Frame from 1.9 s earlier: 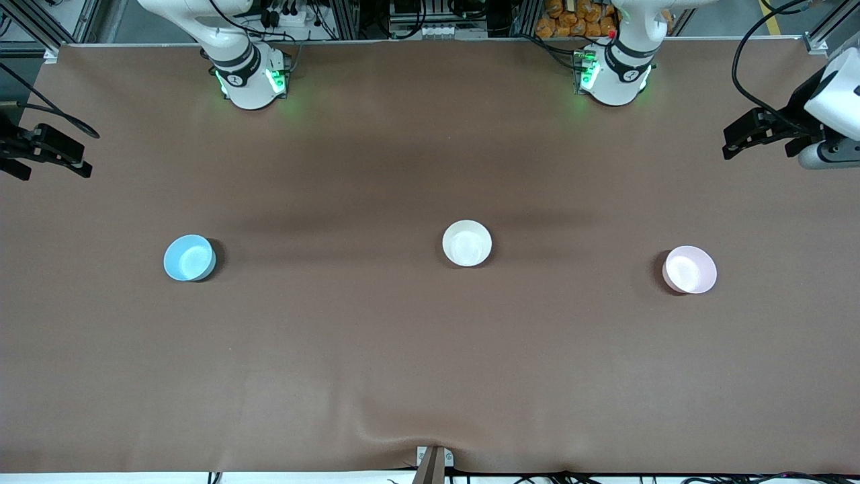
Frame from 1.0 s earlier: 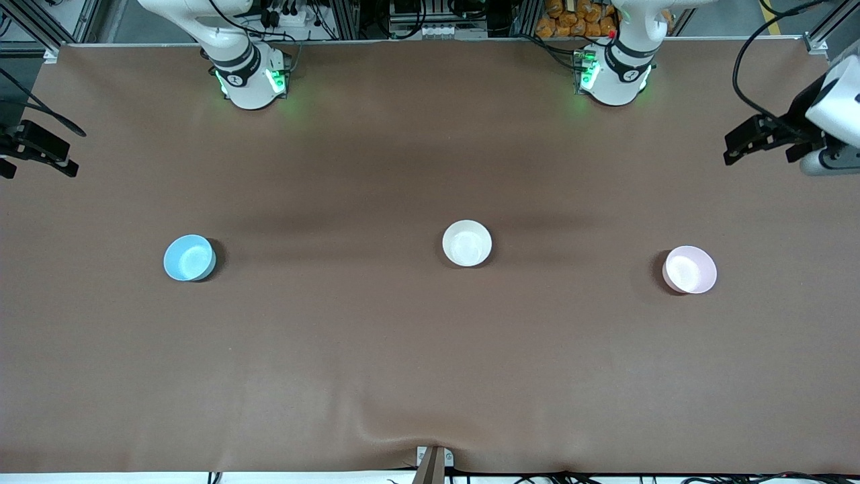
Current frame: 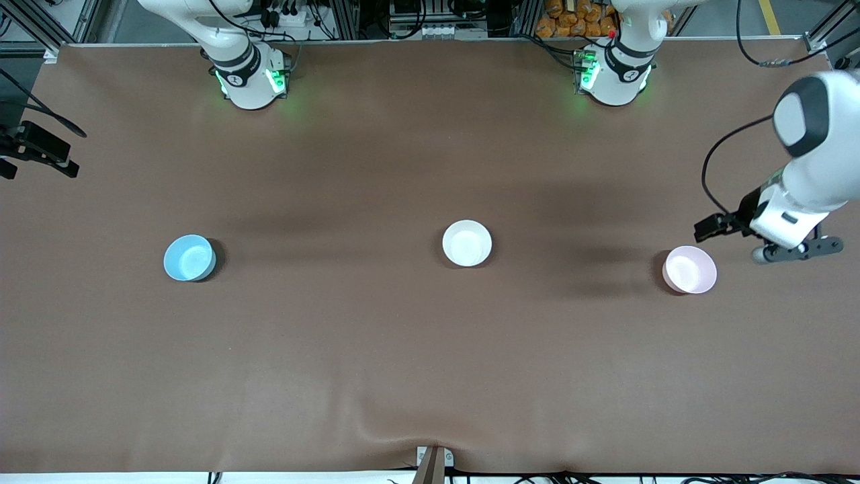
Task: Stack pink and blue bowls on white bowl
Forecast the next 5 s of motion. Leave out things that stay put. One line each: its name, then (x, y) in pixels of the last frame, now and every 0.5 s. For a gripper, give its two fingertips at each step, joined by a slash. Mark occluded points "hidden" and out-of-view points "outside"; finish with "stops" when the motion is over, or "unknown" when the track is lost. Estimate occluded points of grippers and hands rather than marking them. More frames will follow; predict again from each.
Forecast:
pink bowl: (689, 270) (689, 270) (689, 270) (689, 270) (689, 270) (690, 272) (682, 275) (639, 270) (572, 257) (512, 242) (484, 235)
robot's left gripper: (699, 238)/(741, 232) (691, 267)/(727, 261) (696, 273)/(729, 270) (701, 272)/(730, 270) (704, 273)/(720, 272) (711, 273)/(712, 273) (706, 277)/(707, 277) (666, 269)/(667, 269) (591, 253)/(592, 253) (535, 236)/(536, 236) (496, 225)/(497, 225)
robot's right gripper: (17, 174)/(75, 172) (13, 174)/(71, 173) (22, 181)/(78, 180) (25, 179)/(81, 177) outside/(59, 160) outside/(49, 155) (3, 174)/(57, 178) outside/(30, 197) (18, 205)/(71, 208) (26, 208)/(77, 211) (66, 243)/(111, 246)

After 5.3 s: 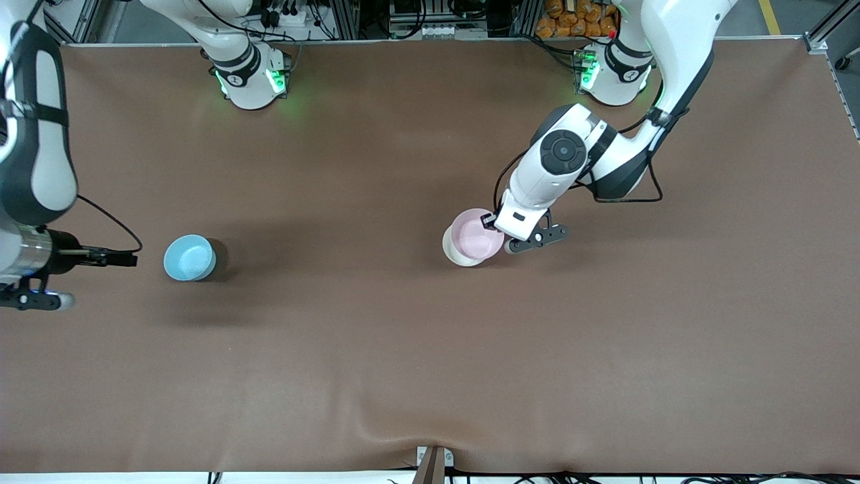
blue bowl: (189, 258) (189, 258) (190, 258) (190, 256) (185, 259) (176, 263) (220, 254) (332, 240) (416, 231) (460, 242) (465, 243)
robot's left gripper: (498, 227)/(499, 227) (489, 227)/(490, 226) (486, 228)/(487, 228) (480, 239)/(505, 229) (542, 243)/(581, 226) (629, 237)/(674, 219) (669, 217)/(719, 202) (762, 184)/(813, 174) (754, 182)/(805, 173) (751, 190)/(801, 182) (733, 197)/(782, 189)
robot's right gripper: (92, 257)/(133, 260) (115, 258)/(150, 263) (141, 252)/(174, 256) (156, 249)/(180, 252) (167, 254)/(168, 254) (143, 265)/(144, 265) (188, 252)/(189, 252) (315, 230)/(316, 231) (401, 219)/(402, 220) (446, 228)/(447, 229) (449, 224)/(450, 225)

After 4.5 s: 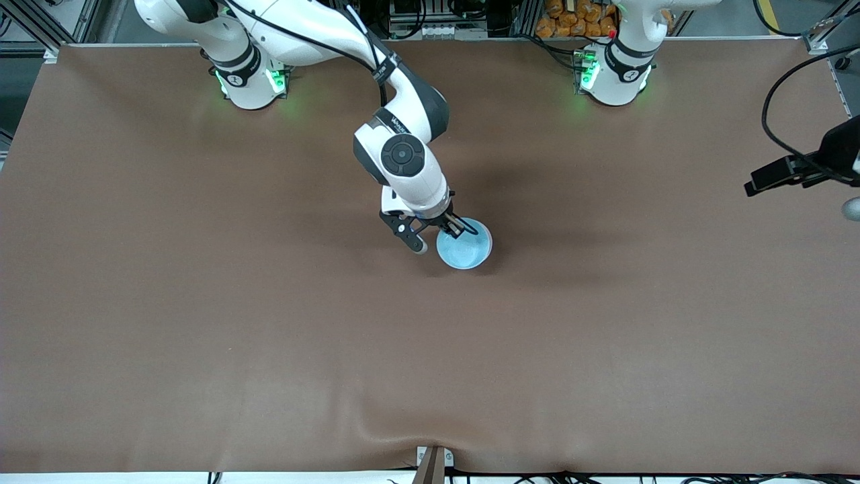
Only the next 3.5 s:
robot's left gripper: (749, 192)/(799, 183) (733, 197)/(782, 189) (721, 196)/(770, 189) (703, 195)/(753, 191) (701, 188)/(751, 183) (702, 189)/(751, 185) (709, 183)/(759, 178) (719, 142)/(775, 139)
robot's right gripper: (447, 228)/(447, 229) (449, 225)/(450, 225) (451, 227)/(453, 228) (442, 222)/(462, 240) (351, 227)/(388, 245) (217, 226)/(261, 233) (108, 204)/(152, 210) (38, 175)/(92, 176)

